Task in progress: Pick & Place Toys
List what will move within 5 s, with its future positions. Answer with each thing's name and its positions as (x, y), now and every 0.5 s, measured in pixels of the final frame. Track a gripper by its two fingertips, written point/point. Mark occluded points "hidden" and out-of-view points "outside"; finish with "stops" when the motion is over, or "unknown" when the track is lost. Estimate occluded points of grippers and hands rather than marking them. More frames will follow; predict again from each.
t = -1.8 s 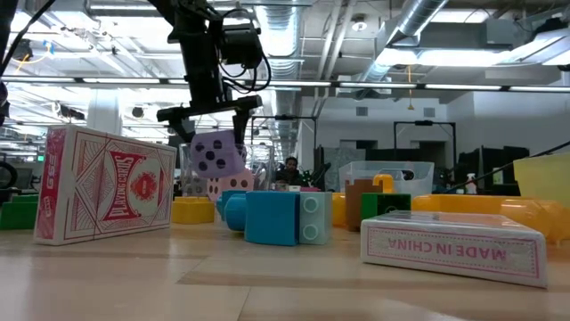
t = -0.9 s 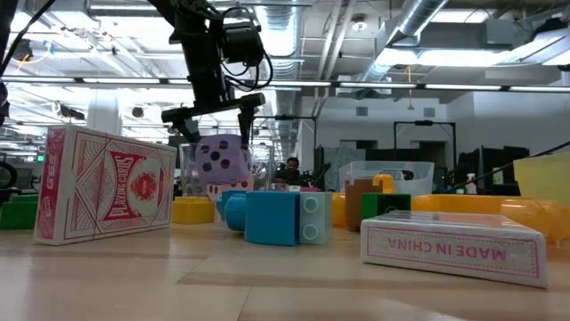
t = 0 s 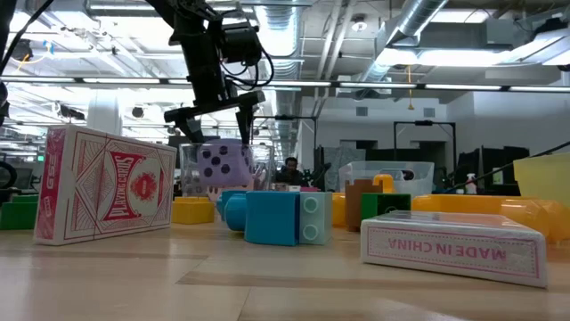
purple die: (224, 163) (223, 164) (224, 170) (225, 178) (226, 183) stops
robot's left gripper: (207, 157)/(246, 150) (208, 157)/(246, 150) (205, 155)/(243, 146) (214, 146)/(251, 132) (231, 74)/(257, 46) (228, 53)/(250, 20) (237, 43)/(254, 0) outside outside outside (95, 91)/(159, 42)

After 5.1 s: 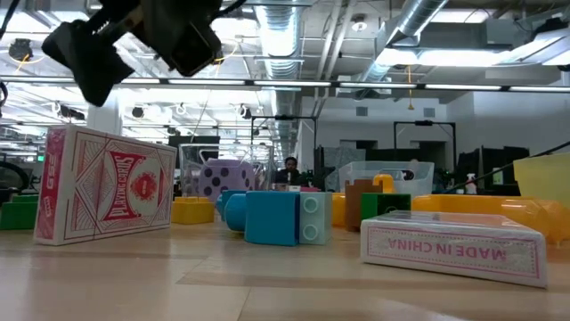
red playing card box: (106, 185) (106, 185) (106, 185) (106, 185) (106, 185) (106, 185) (105, 185) (107, 183) (109, 180) (123, 164) (182, 99)
robot's left gripper: (93, 102)/(156, 58) (84, 136)/(138, 107) (67, 159)/(119, 134) (65, 166)/(116, 143) (75, 169)/(116, 151) (53, 200)/(102, 182) (53, 199)/(96, 183) (65, 195)/(89, 186) (69, 193)/(86, 187) (77, 180)/(92, 173) (129, 106)/(140, 93)

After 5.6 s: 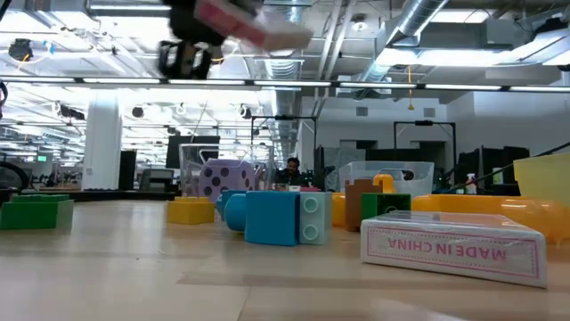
robot's left gripper: (248, 33)/(254, 15) (301, 6)/outside outside outside outside outside outside outside outside stops

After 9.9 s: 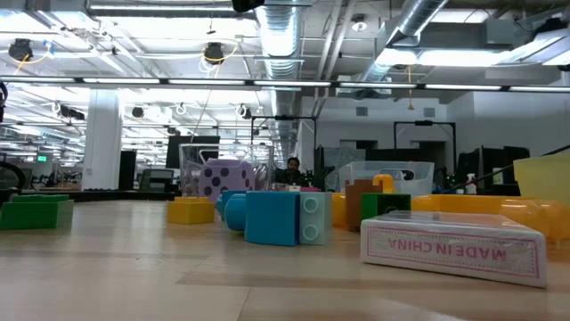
red playing card box: hidden hidden (396, 109) (399, 122) (391, 140) (387, 157) (374, 164) (371, 169) (367, 174) (364, 178) (365, 181)
robot's right gripper: outside (392, 1)/(393, 8) (394, 84)/(398, 88) (388, 111)/(393, 114) (386, 135)/(392, 137) (378, 150)/(385, 151) (367, 154)/(374, 155) (364, 160)/(371, 161) (355, 162)/(361, 163) (359, 169)/(366, 169) (358, 169)/(365, 169)

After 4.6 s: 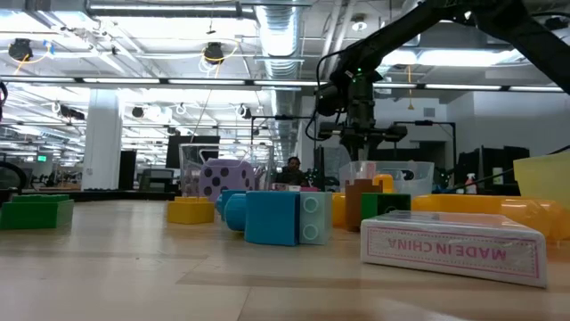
red playing card box: (363, 178) (366, 183) (366, 186) (364, 187) (361, 187) (359, 187) stops
robot's right gripper: (358, 169)/(365, 169) (358, 172)/(365, 172) (356, 178)/(363, 178) (354, 178)/(361, 178) (349, 178)/(358, 179) (346, 177)/(356, 179) (342, 177)/(361, 179) (344, 166)/(362, 169) (365, 163)/(379, 163) (387, 180)/(387, 180) (382, 182)/(382, 182)

